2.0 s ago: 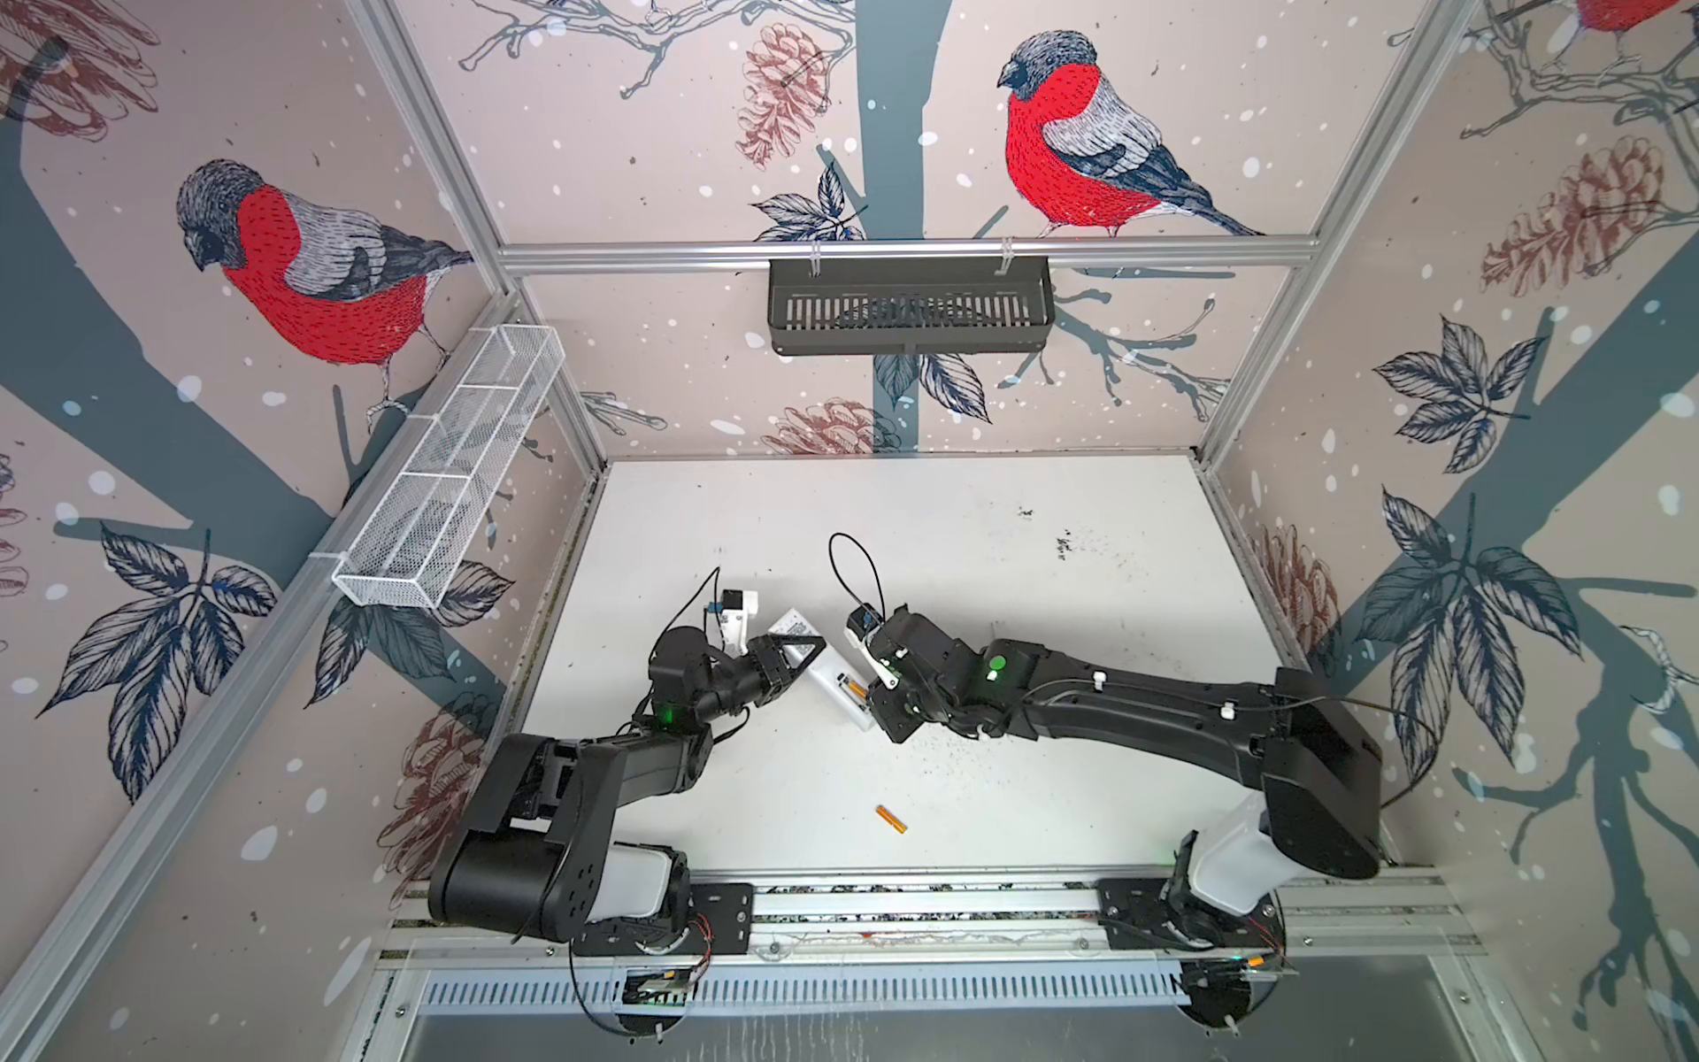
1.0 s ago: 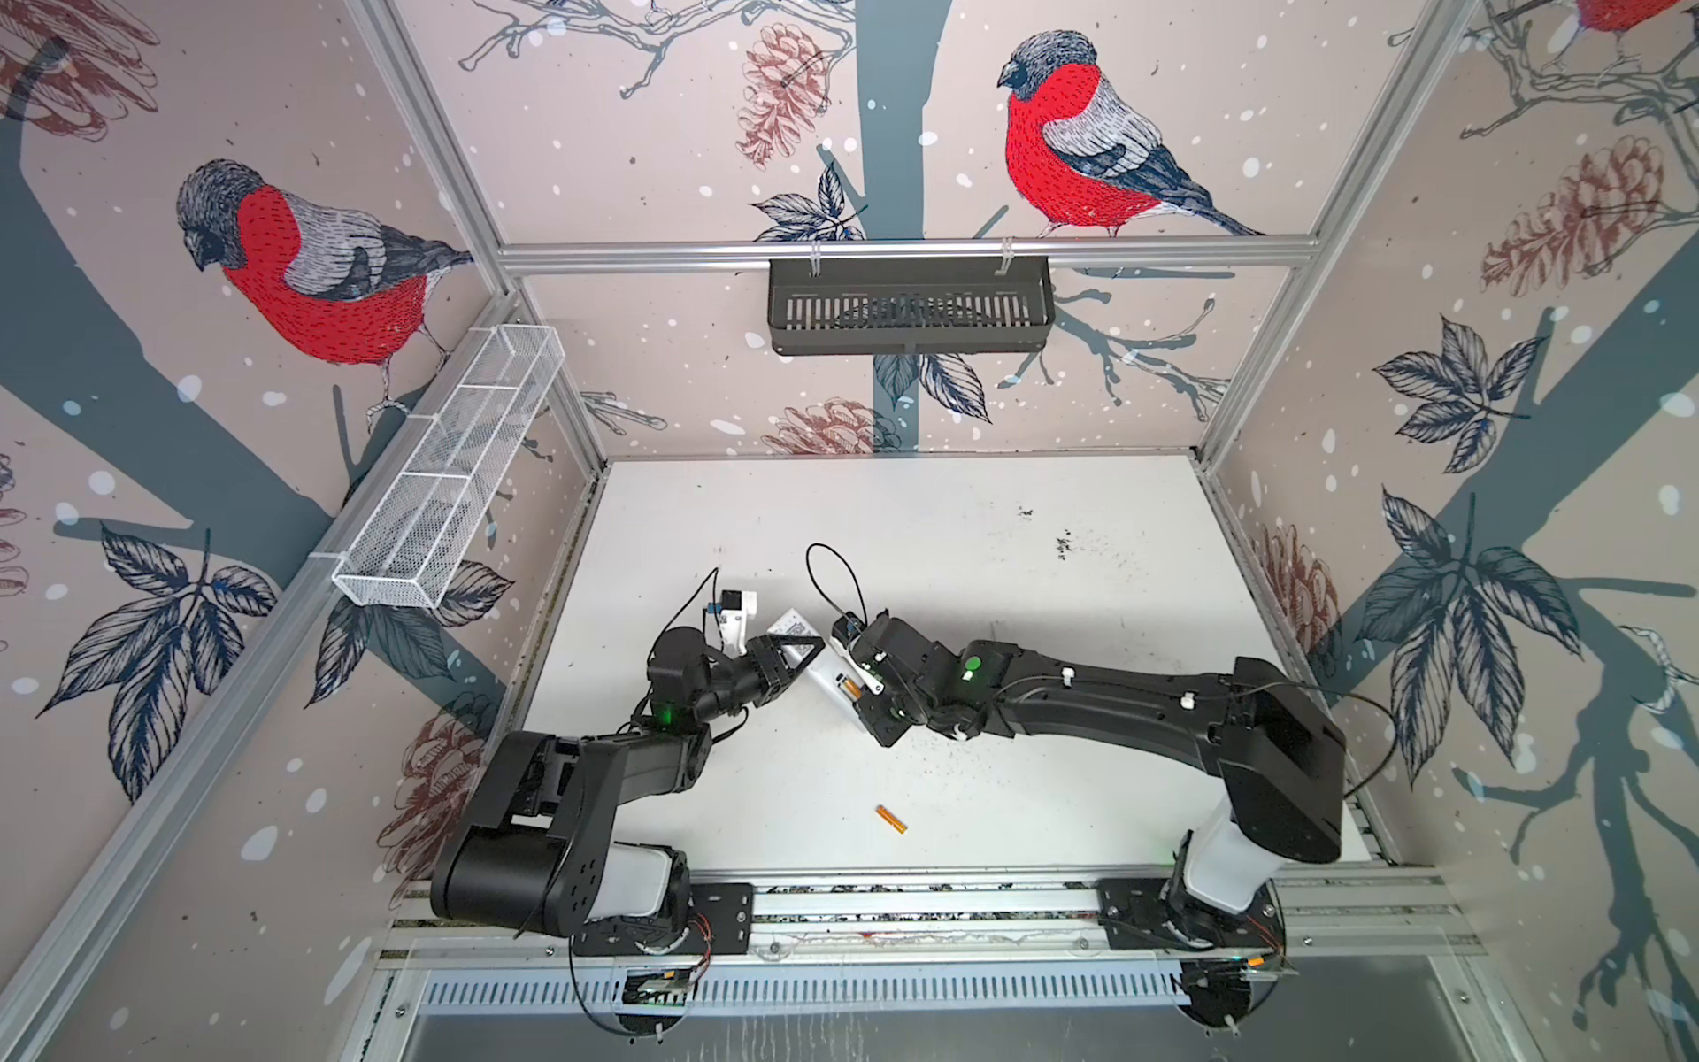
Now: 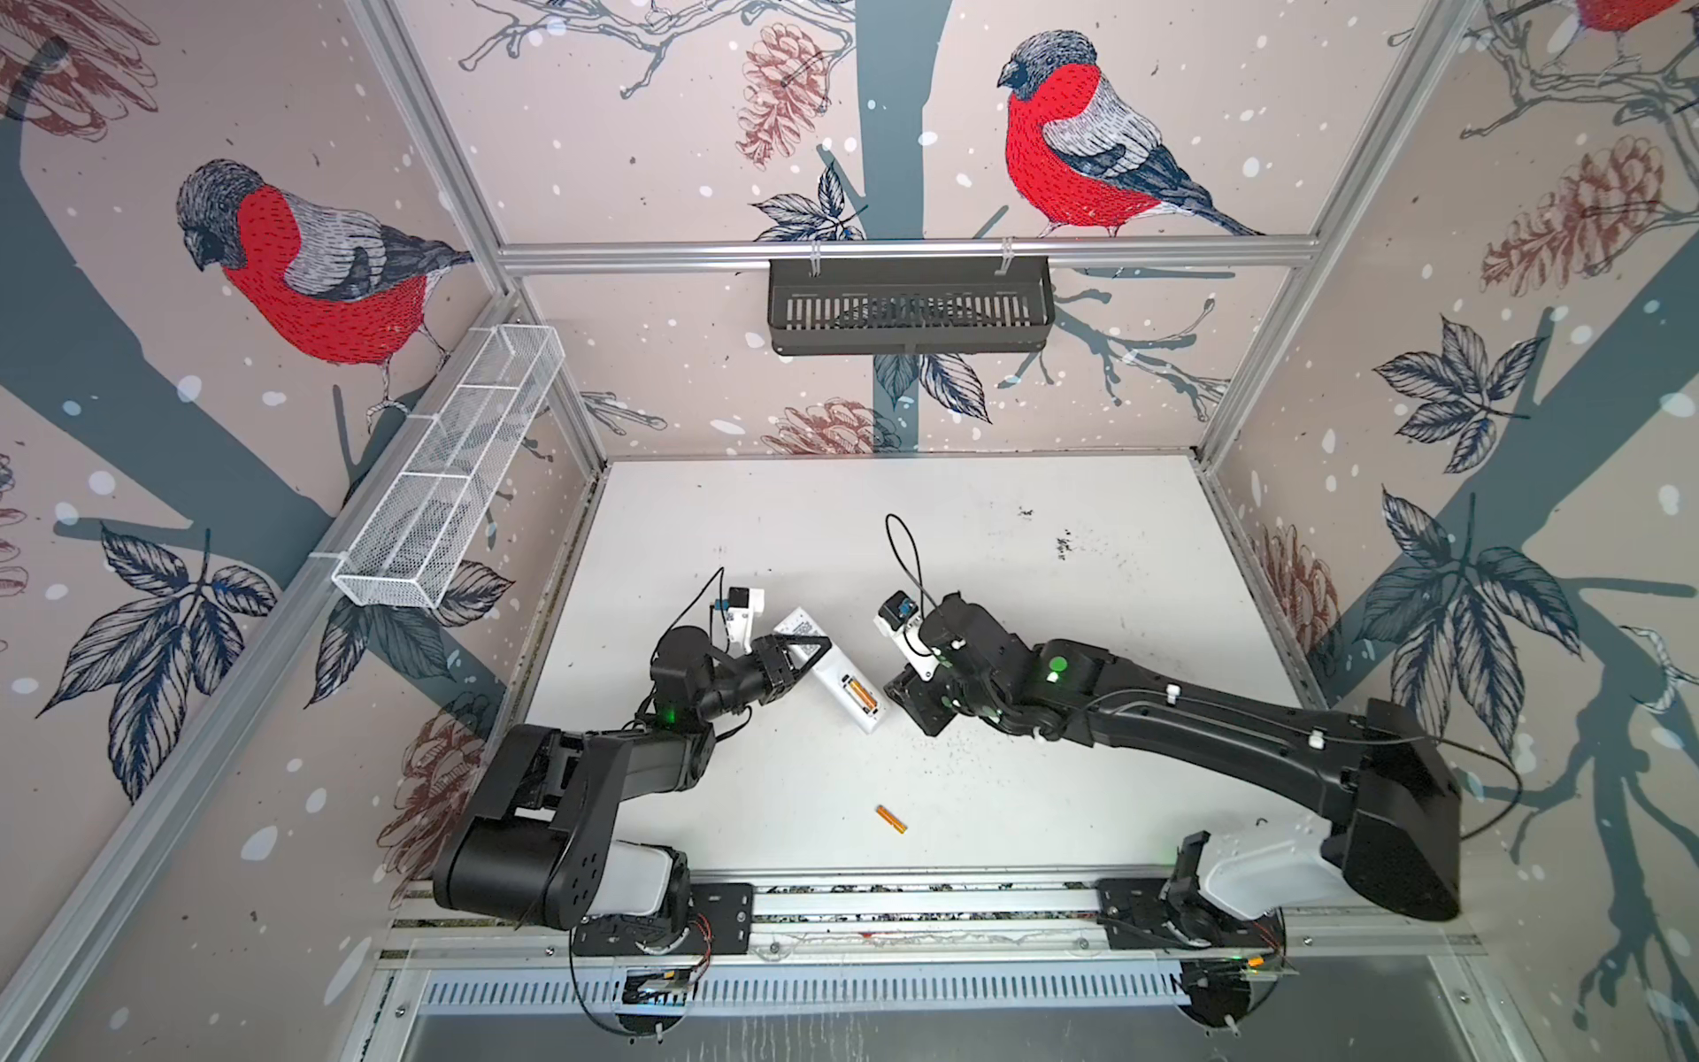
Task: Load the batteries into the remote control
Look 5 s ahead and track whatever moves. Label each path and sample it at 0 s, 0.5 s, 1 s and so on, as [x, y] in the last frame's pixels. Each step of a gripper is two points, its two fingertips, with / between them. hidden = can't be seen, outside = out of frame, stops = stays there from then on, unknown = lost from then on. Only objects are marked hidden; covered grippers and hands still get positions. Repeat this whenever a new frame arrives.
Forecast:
white remote control: [834, 669] [860, 680] [860, 677] [836, 667] [788, 656] [773, 657] [773, 658] [782, 663] [804, 674] [826, 685] [831, 685]
orange battery: [860, 696] [884, 709] [884, 704] [858, 696] [812, 688] [796, 693] [796, 693] [806, 698] [828, 708] [851, 717] [857, 719]
orange battery: [889, 818] [889, 818] [889, 818] [889, 818] [889, 818] hidden hidden hidden hidden [860, 712] [863, 717]
robot's left gripper: [826, 647]/[830, 643] [858, 654]/[861, 654] [858, 651]/[861, 650] [825, 632]/[832, 630] [774, 636]/[784, 634] [762, 640]/[773, 637] [762, 643]/[773, 640] [774, 647]/[784, 645] [802, 655]/[810, 653] [826, 659]/[831, 658] [831, 656]/[834, 655]
robot's right gripper: [887, 691]/[908, 671] [885, 707]/[910, 682] [895, 711]/[919, 688] [894, 733]/[919, 705] [874, 812]/[894, 781] [874, 825]/[889, 803] [875, 815]/[883, 803] [876, 791]/[883, 781] [870, 737]/[876, 729] [853, 701]/[859, 693] [850, 709]/[855, 700]

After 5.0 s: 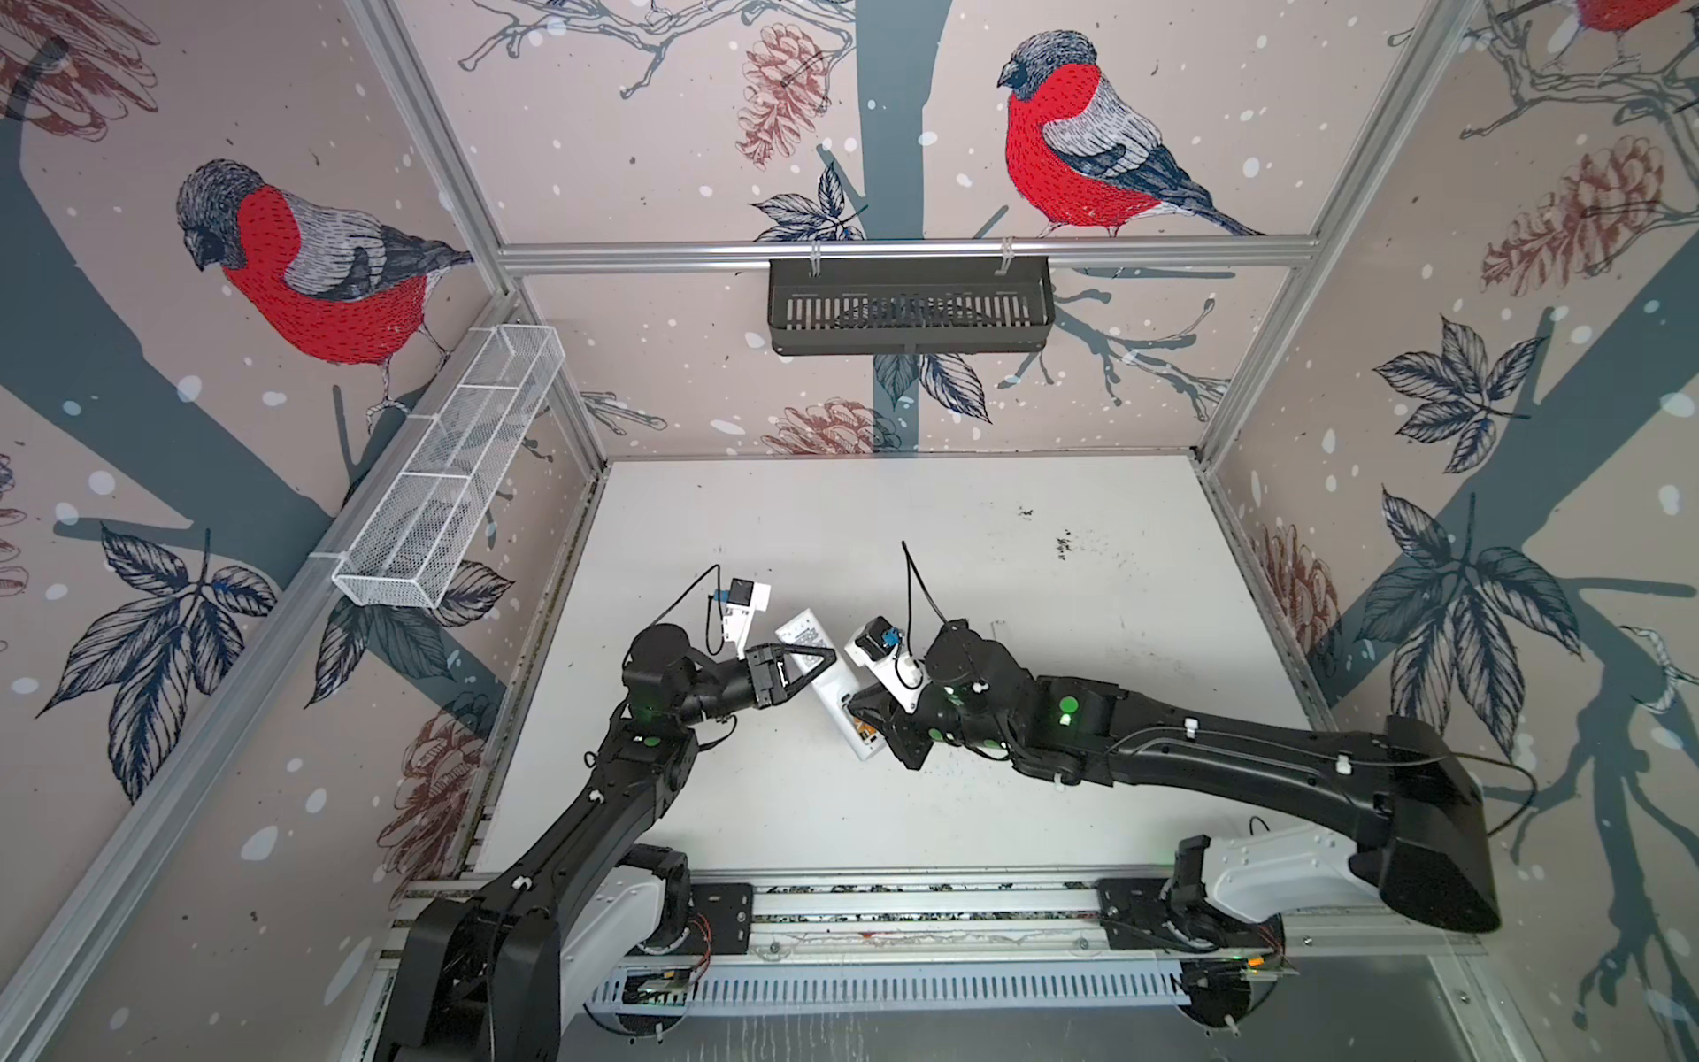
robot's right gripper: [850, 710]/[856, 701] [847, 716]/[856, 702] [855, 700]/[884, 663] [850, 704]/[876, 672] [850, 710]/[875, 683] [858, 716]/[885, 687] [912, 696]/[947, 671] [993, 638]/[1053, 628] [996, 635]/[1039, 627] [988, 635]/[1020, 629] [984, 635]/[1004, 631]

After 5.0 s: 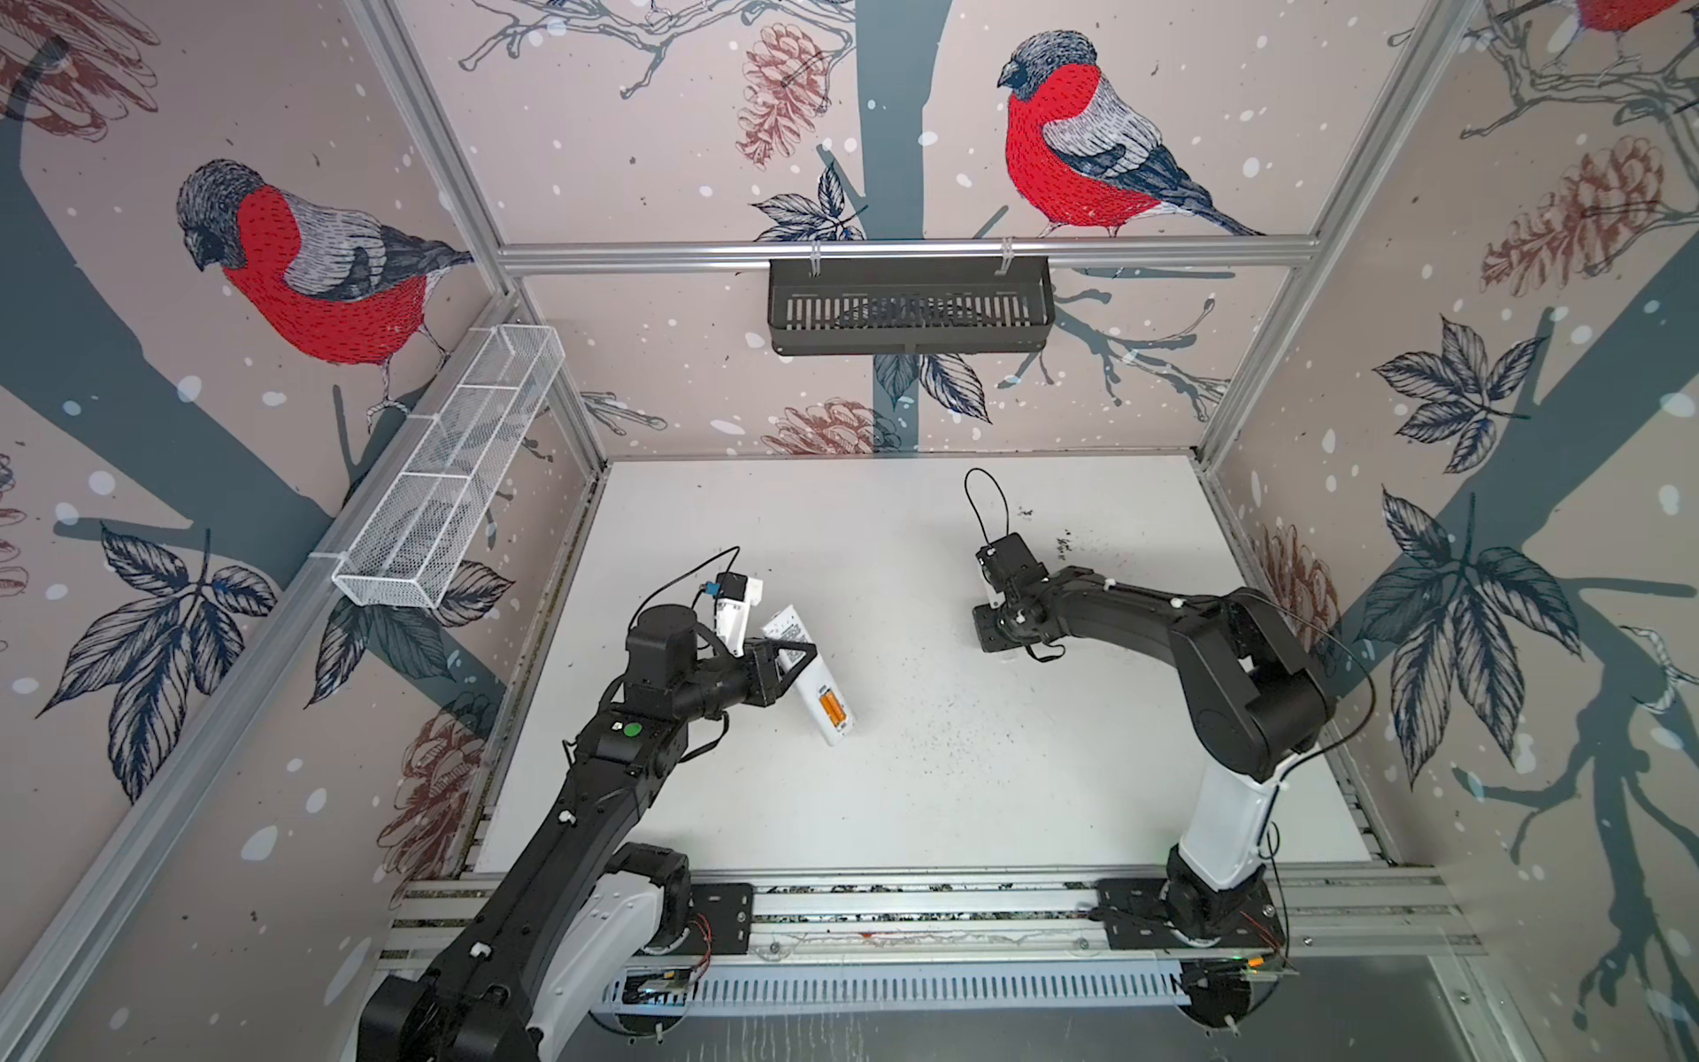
white battery cover: hidden hidden hidden [847, 669] [838, 678] [832, 684] [832, 690] [834, 697] [836, 698] [842, 704] [850, 713]
robot's right gripper: [984, 635]/[1005, 631] [981, 634]/[995, 630] [931, 636]/[944, 629] [849, 669]/[860, 655] [833, 678]/[844, 664] [824, 682]/[835, 667] [818, 687]/[830, 672] [824, 690]/[836, 674] [824, 698]/[841, 675] [842, 707]/[883, 654] [860, 712]/[887, 658]

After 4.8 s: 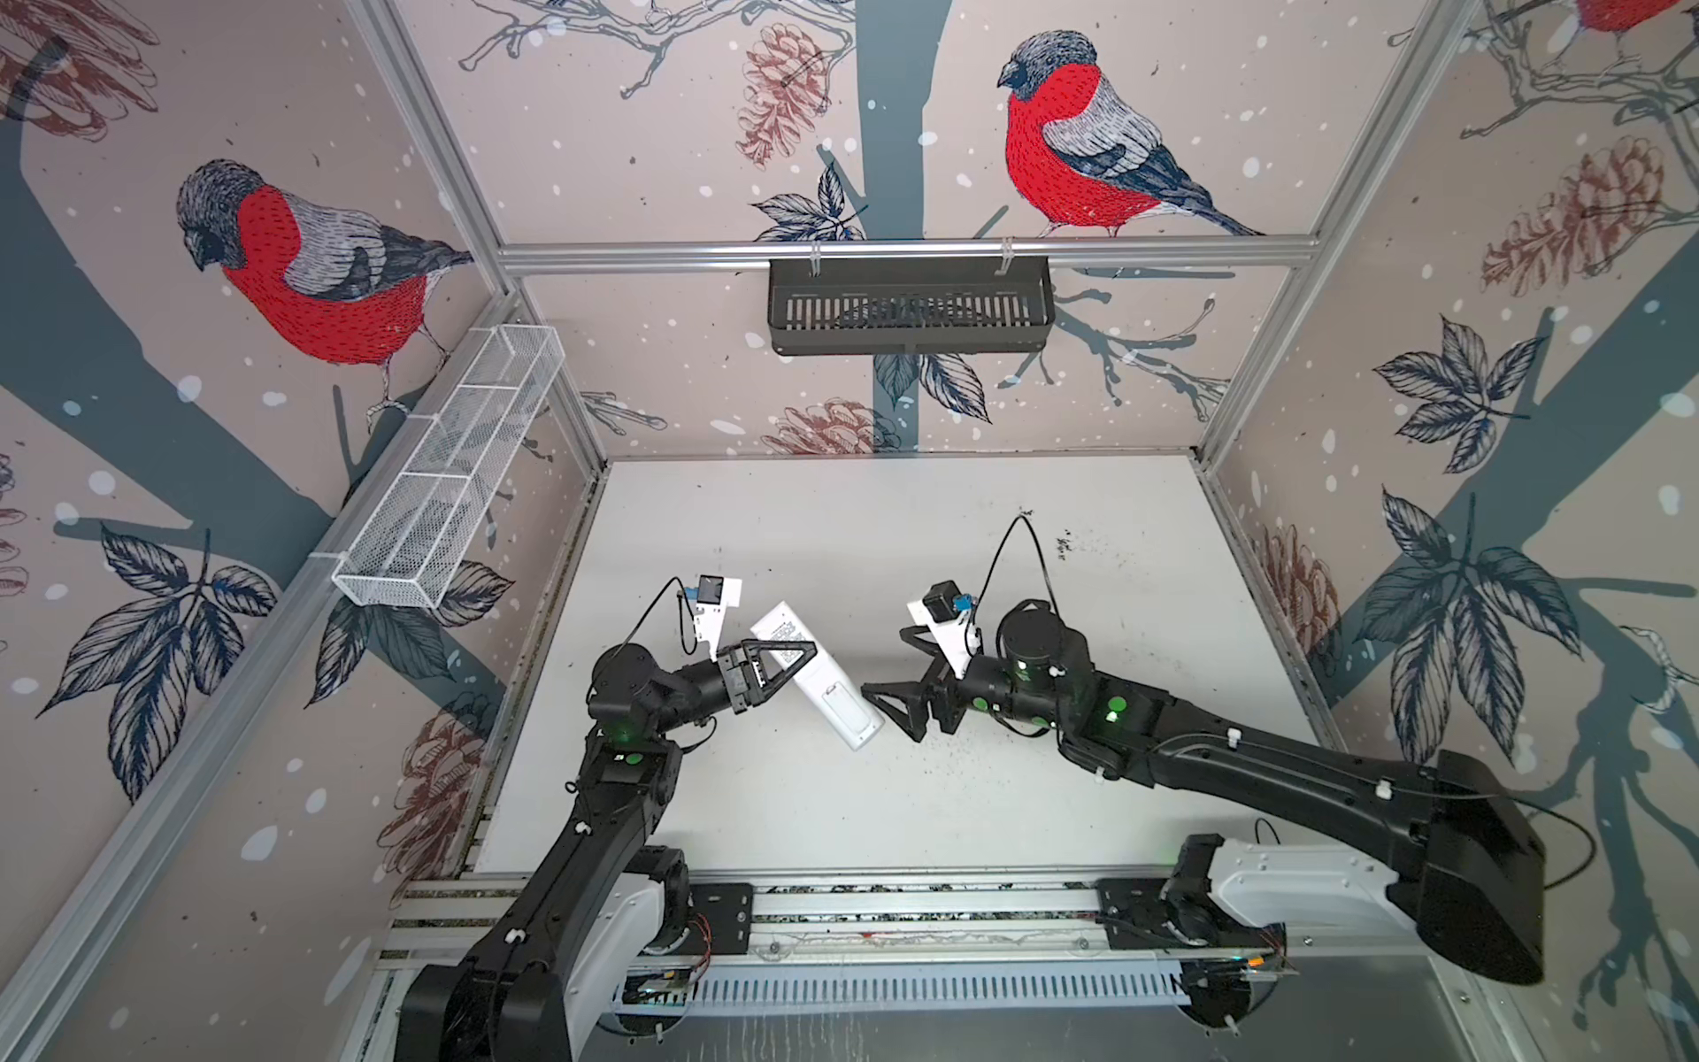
white remote control: [815, 674] [823, 682] [819, 673] [818, 667] [818, 664] [818, 662] [820, 659] [842, 637] [923, 627] [985, 635] [969, 648]
white battery cover: [847, 709] [855, 720] [850, 708] [849, 702] [849, 699] [850, 697] [852, 694] [871, 674] hidden hidden hidden
robot's right gripper: [863, 690]/[900, 636] [857, 727]/[881, 674] [849, 717]/[876, 670] [847, 709]/[858, 668] [838, 703]/[836, 686] [831, 692]/[829, 685] [830, 688]/[829, 682] [844, 666]/[846, 659] [923, 642]/[935, 637] [977, 655]/[991, 653] [966, 659]/[983, 656]

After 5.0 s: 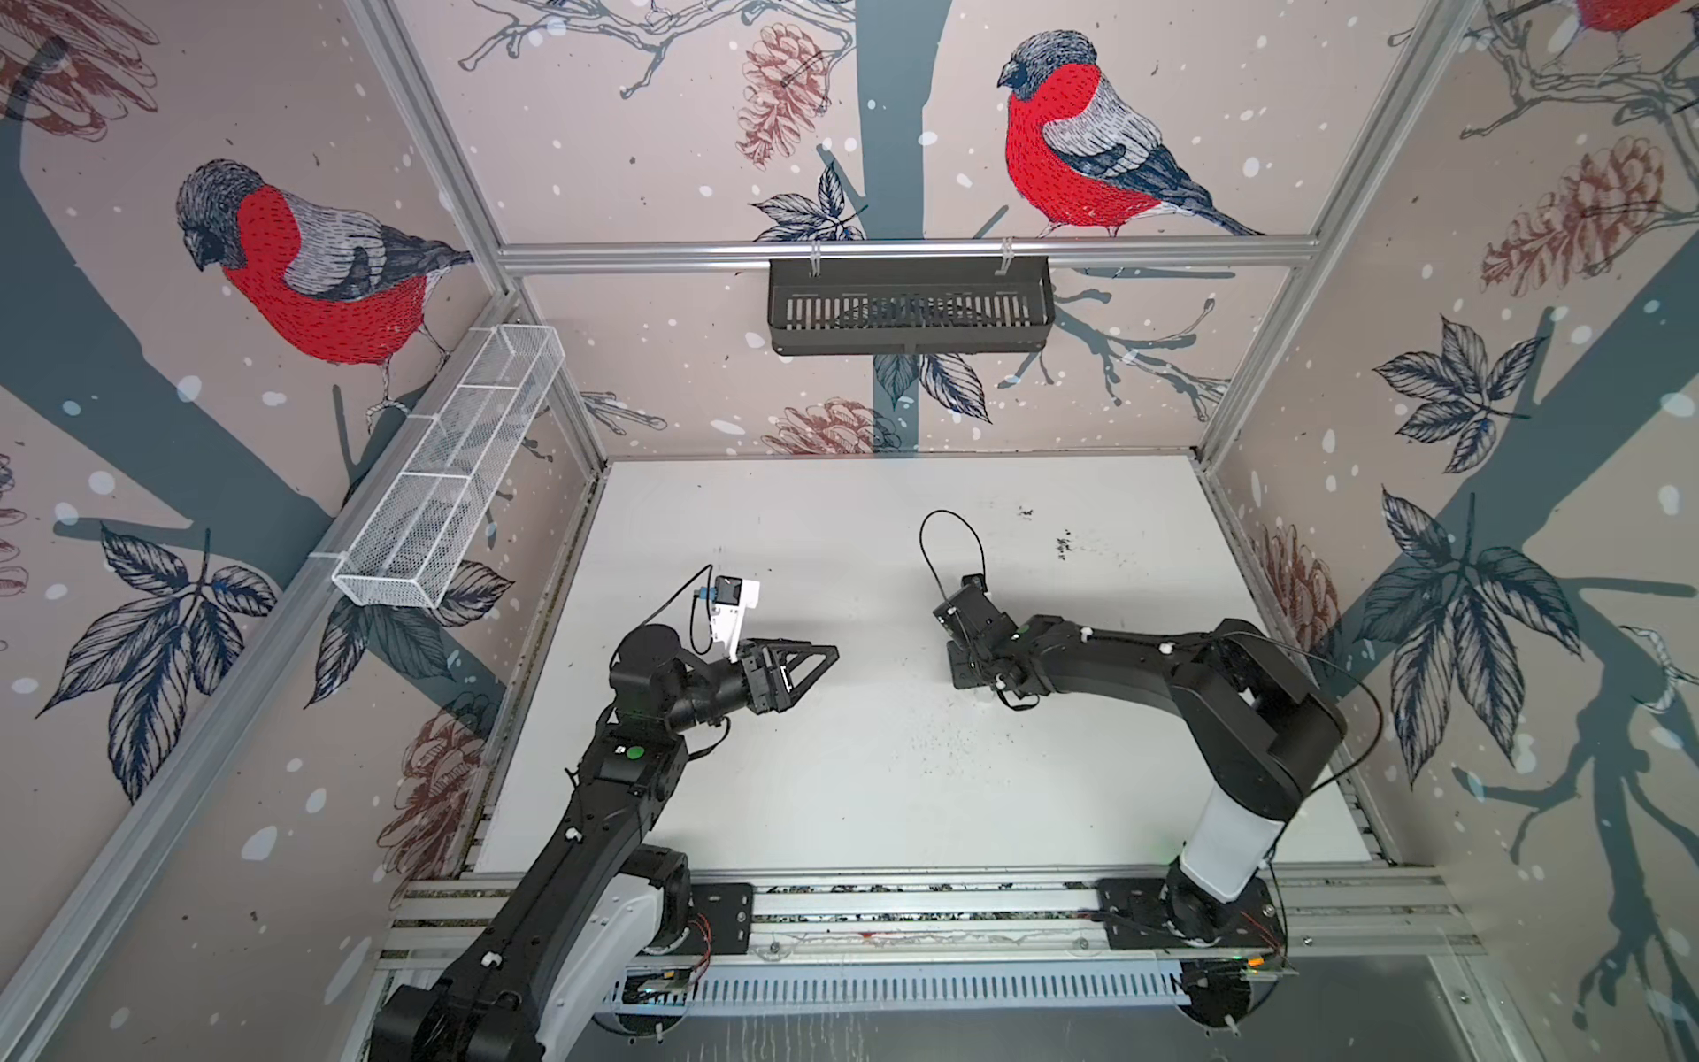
white remote control: [969, 648] [964, 650] [961, 650] [961, 650] [919, 656] [902, 668] stops
robot's left gripper: [812, 646]/[836, 652] [812, 646]/[836, 652] [812, 646]/[836, 652] [812, 646]/[836, 652] [812, 646]/[836, 652] [812, 645]/[836, 651] [812, 646]/[836, 651] [780, 638]/[823, 629] [655, 636]/[719, 611] [618, 637]/[680, 607] [626, 610]/[689, 589]
robot's right gripper: [966, 659]/[983, 656] [953, 660]/[983, 655] [945, 656]/[985, 650] [945, 664]/[981, 658] [910, 672]/[941, 663] [910, 693]/[933, 671] [905, 693]/[930, 656] [974, 619]/[1029, 589] [1103, 582]/[1172, 586] [1111, 580]/[1179, 588] [1117, 588]/[1184, 596]

